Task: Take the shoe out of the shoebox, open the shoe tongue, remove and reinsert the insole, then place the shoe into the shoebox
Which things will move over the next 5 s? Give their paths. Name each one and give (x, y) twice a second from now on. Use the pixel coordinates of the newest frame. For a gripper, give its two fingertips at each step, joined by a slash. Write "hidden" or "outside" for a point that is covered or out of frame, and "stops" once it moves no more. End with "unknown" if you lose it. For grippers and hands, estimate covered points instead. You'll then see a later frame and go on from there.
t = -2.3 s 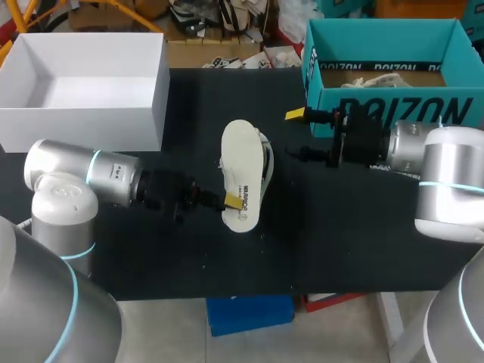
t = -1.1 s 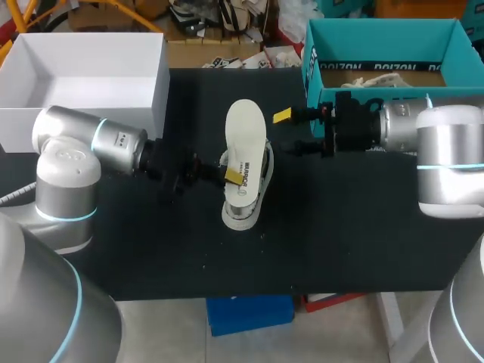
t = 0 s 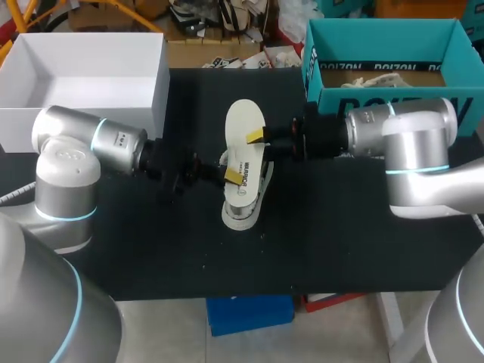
robot's left gripper: (241, 182)/(241, 183) (241, 182)/(240, 184) (236, 181)/(222, 188) (238, 184)/(210, 181) (246, 181)/(207, 177) (257, 178)/(215, 174) (262, 174)/(219, 170) (261, 162)/(220, 157) (265, 136)/(225, 131) (263, 116)/(224, 112) (262, 105)/(223, 103)

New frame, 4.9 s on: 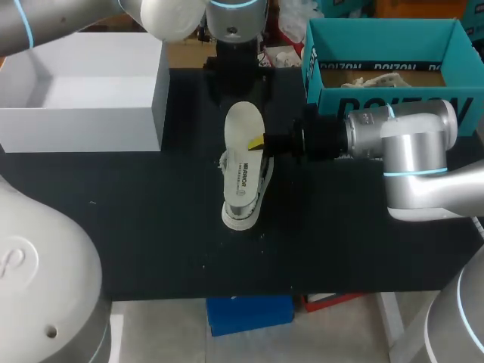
robot's left gripper: (262, 107)/(223, 105) (265, 110)/(226, 108) (263, 131)/(223, 127) (260, 157)/(219, 152) (259, 174)/(216, 168) (261, 172)/(219, 168) (238, 162)/(201, 165) (226, 160)/(199, 171) (219, 144)/(204, 169) (226, 143)/(222, 167) (232, 147)/(234, 160)

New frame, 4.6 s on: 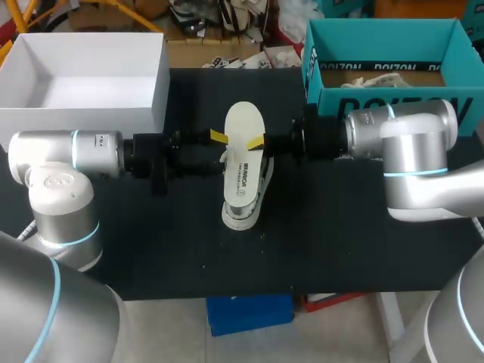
white insole: (244, 154) (244, 154) (244, 154) (245, 155) (239, 164) (223, 188) (211, 208) (208, 214) (216, 208) (228, 198) (236, 190)
robot's left gripper: (228, 142)/(225, 166) (234, 148)/(235, 158) (241, 150)/(242, 157) (244, 155)/(244, 157) (241, 162)/(241, 163) (223, 187)/(222, 189) (210, 211)/(209, 213) (207, 215)/(206, 216) (217, 209)/(215, 210) (229, 197)/(228, 198) (236, 192)/(234, 193)
robot's right gripper: (247, 147)/(247, 148) (247, 147)/(247, 148) (247, 147)/(247, 148) (247, 147)/(248, 149) (257, 132)/(264, 152) (278, 143)/(293, 169) (299, 157)/(317, 185) (313, 163)/(330, 191) stops

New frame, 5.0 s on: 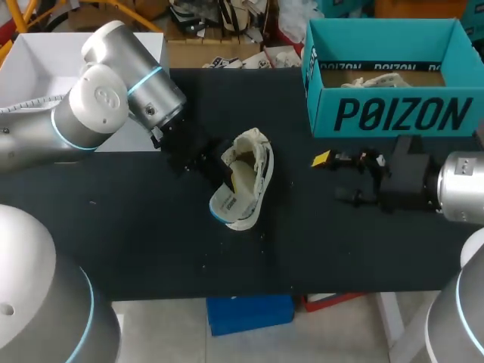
white insole: (236, 190) (239, 185) (241, 183) (239, 186) (239, 186) (243, 181) (244, 178) stops
robot's left gripper: (236, 192)/(234, 193) (240, 184)/(239, 185) (246, 180)/(241, 183) (253, 179)/(226, 197) (239, 191)/(226, 198) (237, 191)/(235, 192) (240, 188)/(239, 189) (243, 185)/(241, 186) (249, 180)/(244, 183) (256, 180)/(229, 196) (246, 192)/(237, 197)

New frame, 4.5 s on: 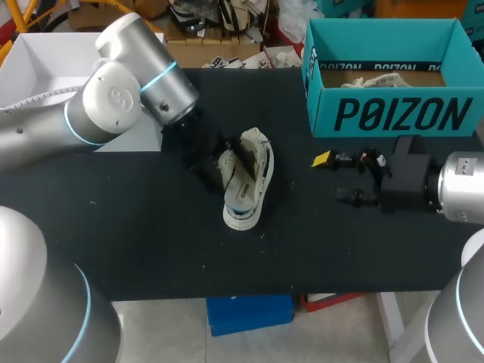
robot's left gripper: (256, 180)/(229, 196) (246, 192)/(237, 197) (244, 191)/(242, 192) (246, 192)/(244, 193) (255, 180)/(234, 190) (246, 193)/(231, 197) (239, 199)/(239, 199) (244, 203)/(244, 203) (246, 201)/(246, 201) (238, 199)/(238, 199) (241, 203)/(241, 203)

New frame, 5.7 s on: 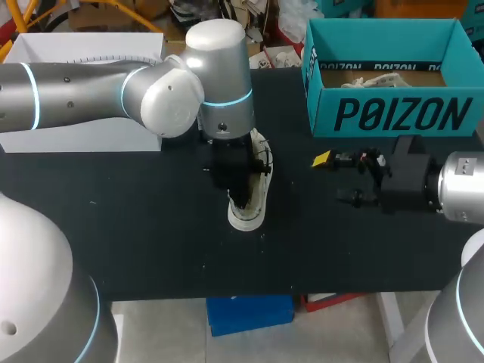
robot's left gripper: (243, 207)/(243, 207) (246, 211)/(246, 211) (242, 196)/(242, 196) (228, 175)/(228, 175) (223, 140)/(223, 140) (230, 129)/(230, 129) (245, 142)/(245, 142) (240, 167)/(240, 167) (225, 157)/(213, 165) (226, 147)/(192, 167) (226, 99)/(195, 127)

